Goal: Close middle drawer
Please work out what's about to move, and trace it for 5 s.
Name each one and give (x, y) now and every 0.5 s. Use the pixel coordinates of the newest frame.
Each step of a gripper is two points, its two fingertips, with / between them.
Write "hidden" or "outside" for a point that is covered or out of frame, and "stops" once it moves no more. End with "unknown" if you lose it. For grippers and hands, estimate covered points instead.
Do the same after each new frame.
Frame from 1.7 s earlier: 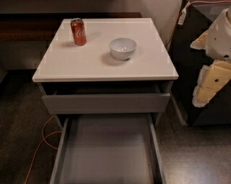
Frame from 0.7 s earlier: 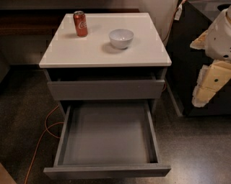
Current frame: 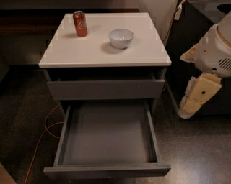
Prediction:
robot gripper: (181, 58)/(183, 116) (167, 73)/(165, 130) (154, 88)/(152, 141) (139, 104)/(139, 152) (133, 110)/(134, 157) (129, 117)/(130, 162) (124, 125)/(125, 169) (119, 135)/(120, 178) (115, 148)/(116, 180) (111, 162)/(112, 175) (109, 169)/(110, 173)

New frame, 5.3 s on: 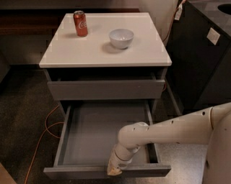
gray drawer: (108, 138) (108, 138) (108, 138) (108, 138) (108, 137) (108, 135) (108, 132) (108, 128) (108, 125) (108, 122) (108, 119)
robot gripper: (108, 171)/(109, 174) (106, 174)/(107, 177) (105, 178)/(106, 181) (107, 180)/(108, 183) (110, 178)/(111, 181) (114, 174)/(115, 177) (117, 170)/(118, 172) (119, 165)/(120, 167) (121, 160)/(122, 162) (124, 155)/(124, 157) (126, 149)/(127, 152)

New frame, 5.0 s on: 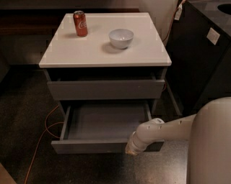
gray drawer: (108, 119) (108, 117) (108, 115) (107, 111) (107, 108) (107, 105) (107, 103) (107, 101) (107, 99) stops
robot gripper: (126, 149)/(127, 152) (125, 146)/(125, 149) (124, 143)/(124, 145) (124, 138)/(124, 140) (124, 133)/(125, 135) (125, 128)/(125, 131) (125, 124)/(126, 126) (126, 122)/(126, 125) (126, 119)/(127, 122) stops

